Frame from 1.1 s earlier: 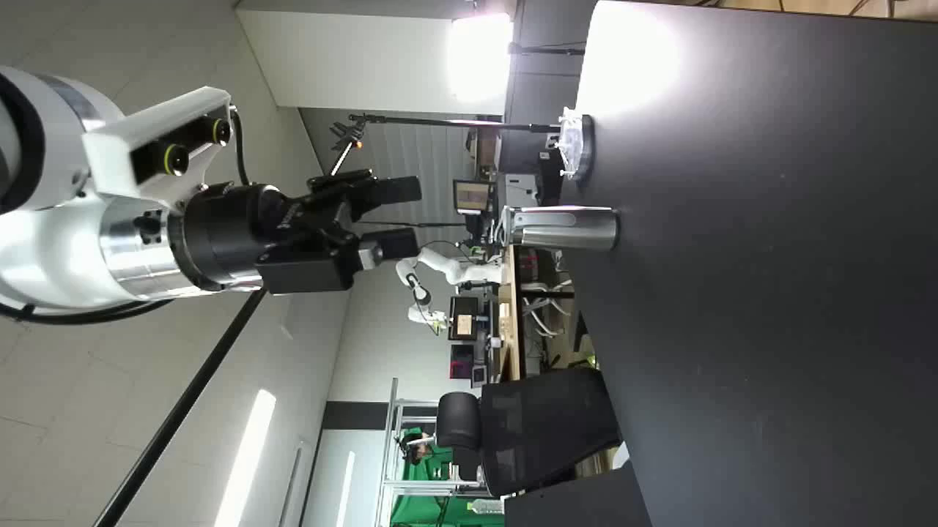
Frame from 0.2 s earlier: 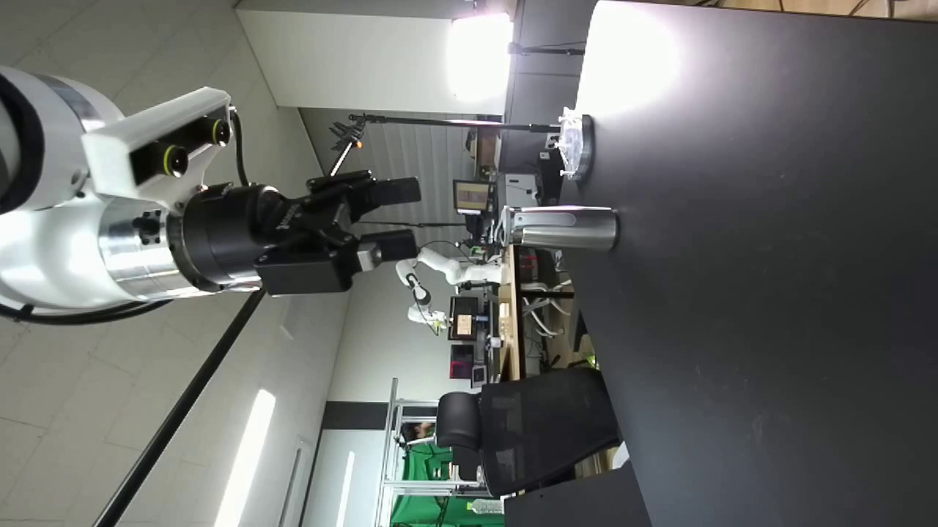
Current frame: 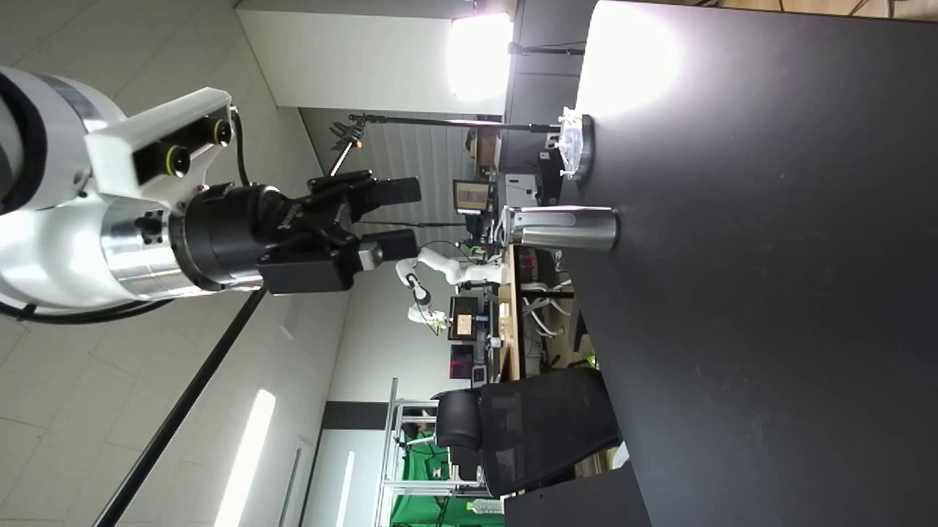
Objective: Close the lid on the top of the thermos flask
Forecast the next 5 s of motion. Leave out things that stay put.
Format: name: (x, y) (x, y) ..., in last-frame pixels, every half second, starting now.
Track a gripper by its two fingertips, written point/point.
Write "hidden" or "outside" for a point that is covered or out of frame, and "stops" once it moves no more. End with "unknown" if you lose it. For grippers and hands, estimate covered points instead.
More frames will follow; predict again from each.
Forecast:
black two-finger gripper: (419, 189)/(416, 243) (418, 202)/(415, 251) (421, 220)/(418, 253) (425, 234)/(423, 247) (430, 239)/(428, 244) (435, 239)/(434, 244) (441, 240)/(440, 244) (457, 237)/(457, 241) (476, 232)/(476, 237) (482, 230)/(482, 235) (490, 231)/(490, 236)

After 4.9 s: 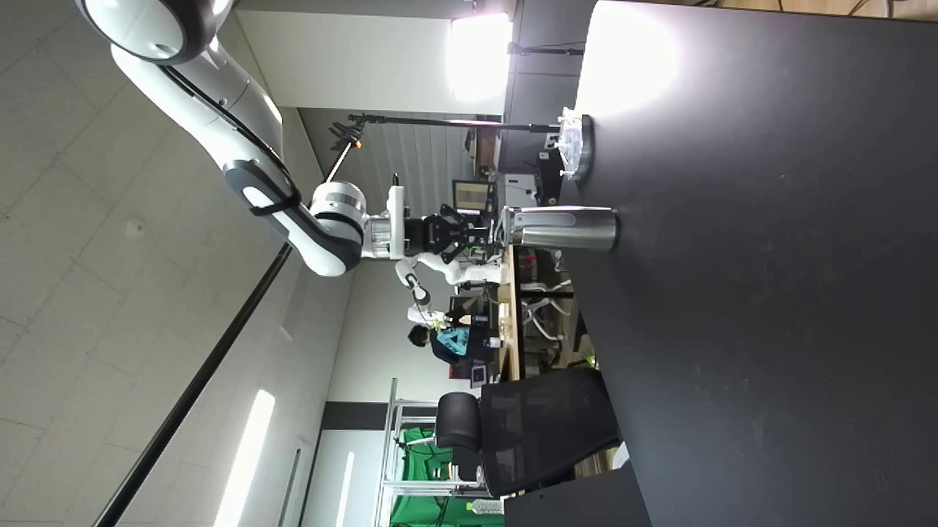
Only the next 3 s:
black two-finger gripper: (488, 231)/(488, 236) (494, 231)/(494, 236) (500, 231)/(500, 236) (502, 233)/(502, 238) (497, 239)/(497, 243) (466, 242)/(466, 261) (453, 238)/(454, 272)

